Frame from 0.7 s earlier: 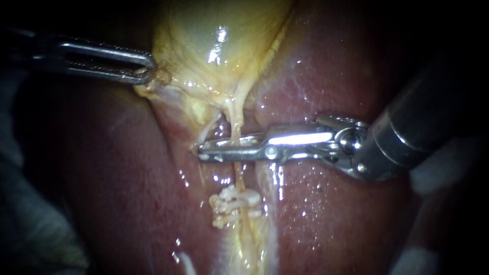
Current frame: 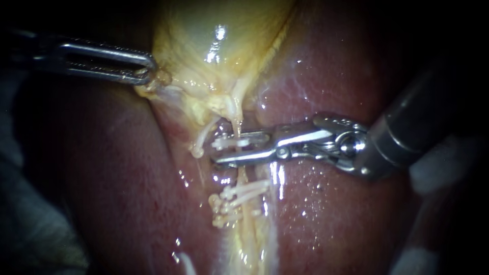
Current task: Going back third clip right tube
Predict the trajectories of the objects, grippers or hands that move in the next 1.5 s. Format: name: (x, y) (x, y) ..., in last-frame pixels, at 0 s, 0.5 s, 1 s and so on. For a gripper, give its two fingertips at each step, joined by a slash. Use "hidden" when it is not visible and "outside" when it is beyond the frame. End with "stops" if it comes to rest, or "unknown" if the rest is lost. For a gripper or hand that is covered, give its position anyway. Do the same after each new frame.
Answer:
right gripper: (217, 141)/(213, 161) (241, 128)/(234, 166) (274, 129)/(269, 179) (296, 125)/(293, 176)

